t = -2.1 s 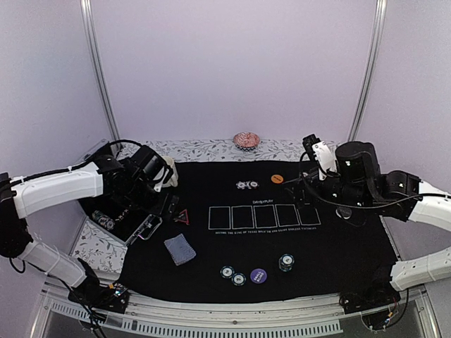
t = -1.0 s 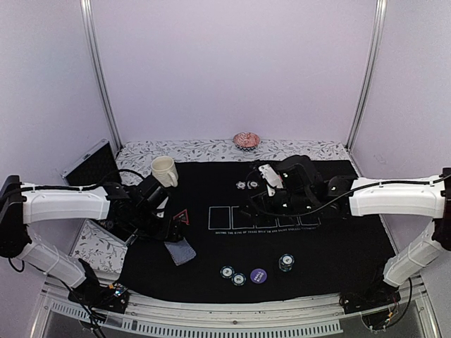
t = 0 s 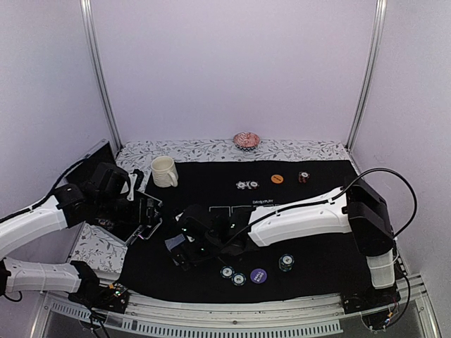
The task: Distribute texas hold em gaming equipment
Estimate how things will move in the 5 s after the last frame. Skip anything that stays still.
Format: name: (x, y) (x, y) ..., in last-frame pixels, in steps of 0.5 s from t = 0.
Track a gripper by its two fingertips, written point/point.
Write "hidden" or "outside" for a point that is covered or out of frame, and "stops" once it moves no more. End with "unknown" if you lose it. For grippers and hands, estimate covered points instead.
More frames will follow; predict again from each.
blue-backed card deck: (180, 249) (180, 249) (180, 249) (180, 249) (180, 249) (184, 246) (191, 241) (195, 231) (200, 223) (204, 225) (207, 226)
robot's left gripper: (140, 213)/(163, 213) (144, 216)/(167, 218) (143, 219)/(165, 223) (140, 217)/(162, 220) (133, 213)/(157, 215) (136, 211)/(159, 213) (145, 212)/(165, 212) (159, 205)/(173, 204) (179, 205)/(191, 207) (190, 213)/(205, 219) (188, 210)/(203, 216)
robot's right gripper: (175, 257)/(199, 240) (170, 258)/(193, 240) (170, 260)/(193, 243) (171, 261)/(193, 245) (174, 259)/(193, 245) (181, 256)/(195, 246) (195, 253)/(207, 241) (198, 232)/(207, 216) (207, 233)/(215, 218) (208, 234)/(217, 218) (215, 235)/(224, 219)

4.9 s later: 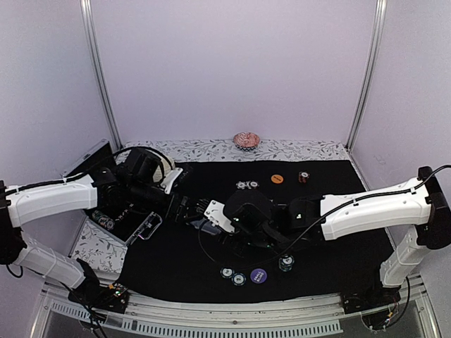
blue-backed card deck: (207, 226) (209, 226) (211, 225) (211, 226) (213, 226) (218, 226) (233, 225) (242, 226) (245, 226) (263, 215) (270, 212)
blue-backed playing card: (204, 225) (205, 224) (206, 224) (202, 230) (194, 243) (192, 249) (192, 249) (193, 249) (197, 249) (208, 217) (211, 205)
robot's left gripper: (188, 211)/(203, 217) (194, 208)/(203, 212) (193, 210)/(202, 214) (195, 209)/(206, 214) (195, 211)/(205, 216) (190, 208)/(202, 214) (173, 239)/(184, 243) (180, 242)/(190, 247) (189, 251)/(189, 251) (208, 208)/(208, 208) (223, 178)/(224, 178)
robot's right gripper: (215, 235)/(224, 220) (214, 233)/(224, 218) (218, 235)/(227, 220) (218, 235)/(227, 220) (220, 236)/(229, 221) (221, 234)/(230, 219) (241, 232)/(252, 219) (247, 236)/(258, 224) (248, 237)/(258, 224) (265, 224)/(276, 214) (273, 223)/(285, 213)

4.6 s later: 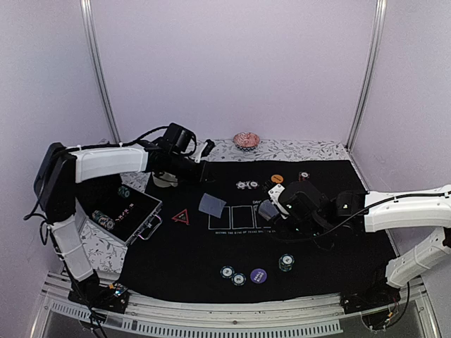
blue-backed card deck: (269, 211) (270, 213) (271, 215) (271, 215) (272, 213) (272, 213) (272, 213) (275, 214) (270, 212) (244, 213) (213, 228)
blue-backed playing card: (212, 205) (211, 206) (209, 206) (209, 208) (209, 208) hidden hidden hidden (212, 182) stops
robot's left gripper: (218, 182)/(218, 182) (212, 179)/(222, 180) (196, 190)/(207, 199) (197, 204)/(197, 216) (205, 206)/(205, 213) (207, 200)/(207, 200) (216, 180)/(216, 180) (211, 184)/(212, 189) (196, 160)/(208, 181) (192, 195)/(208, 210) (188, 214)/(197, 221)
robot's right gripper: (270, 221)/(282, 212) (273, 224)/(285, 214) (273, 226)/(285, 216) (273, 226)/(284, 217) (273, 226)/(284, 217) (272, 226)/(284, 217) (272, 226)/(284, 217) (275, 226)/(287, 217) (272, 224)/(283, 213) (246, 222)/(254, 207) (217, 241)/(222, 225)

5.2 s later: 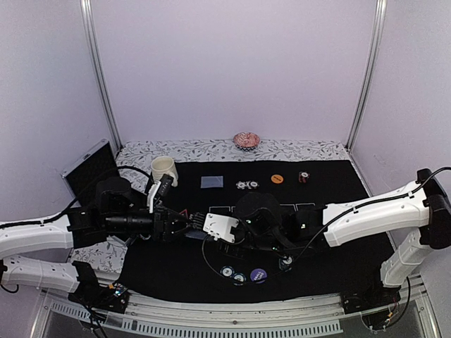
blue-backed card deck: (202, 233) (197, 238) (193, 245) (191, 244) (191, 237) (191, 235) (191, 233) stops
robot's left gripper: (187, 220)/(196, 225) (189, 228)/(196, 232) (191, 236)/(191, 237) (187, 234)/(187, 235) (187, 231)/(188, 232) (187, 230)/(189, 232) (183, 224)/(188, 228) (179, 224)/(186, 230) (180, 225)/(184, 227) (180, 226)/(183, 228) (180, 226)/(180, 226)
robot's right gripper: (208, 240)/(212, 223) (203, 242)/(207, 224) (202, 251)/(206, 225) (198, 249)/(206, 213) (198, 245)/(204, 219) (200, 243)/(204, 222) (201, 241)/(206, 220) stops

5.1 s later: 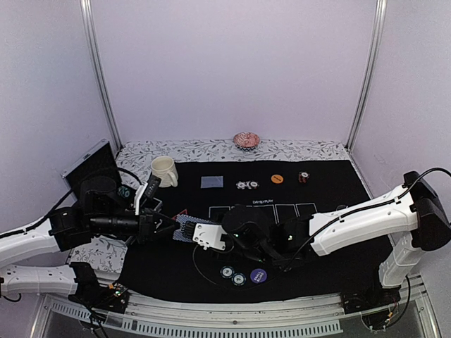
blue-backed card deck: (192, 231) (202, 227) (227, 214) (244, 208) (253, 206) (255, 207) (256, 206) (256, 208) (254, 205) (235, 215) (219, 222)
blue-backed playing card: (190, 230) (186, 223) (191, 172) (206, 160) (217, 166) (215, 174) (215, 177) stops
robot's left gripper: (180, 226)/(180, 226) (175, 220)/(175, 220) (169, 168)/(169, 168) (202, 148)/(202, 148) (209, 165)/(209, 165) (209, 169)/(209, 169) (208, 174)/(208, 174) (201, 175)/(209, 172) (209, 133)/(223, 135) (213, 195)/(224, 204) (206, 213)/(218, 222)
robot's right gripper: (204, 239)/(209, 219) (213, 238)/(219, 219) (235, 228)/(243, 210) (255, 220)/(264, 202) (261, 221)/(271, 203) (263, 221)/(274, 203) (264, 221)/(274, 203) (265, 222)/(275, 204) (264, 221)/(274, 203) (246, 229)/(255, 210) (224, 235)/(232, 216)

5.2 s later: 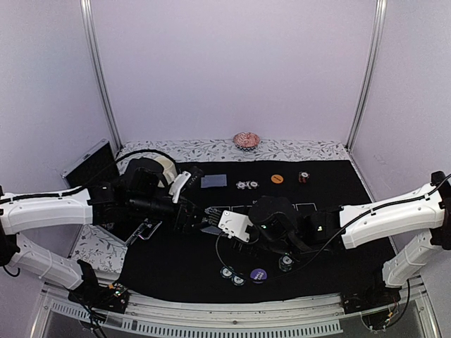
blue-backed card deck: (215, 223) (214, 222) (215, 222) (226, 218) (241, 213) (256, 208) (253, 210) (249, 213) (249, 214) (230, 220) (214, 226)
blue-backed playing card: hidden (212, 220) (212, 220) (205, 231) (195, 244) (185, 258) (185, 266) (186, 274) stops
robot's left gripper: (204, 214)/(214, 222) (204, 214)/(213, 222) (202, 213)/(208, 218) (207, 218)/(207, 218) (195, 211)/(195, 211) (174, 254)/(174, 254) (173, 262)/(173, 262) (176, 272)/(176, 272) (165, 262)/(173, 259) (191, 218)/(206, 222) (203, 223)/(216, 228)
robot's right gripper: (224, 235)/(232, 216) (224, 234)/(232, 215) (225, 236)/(233, 217) (228, 236)/(235, 217) (245, 232)/(254, 214) (263, 222)/(274, 205) (262, 226)/(272, 209) (257, 226)/(267, 209) (257, 228)/(267, 211) (236, 235)/(244, 217) (225, 239)/(232, 220)

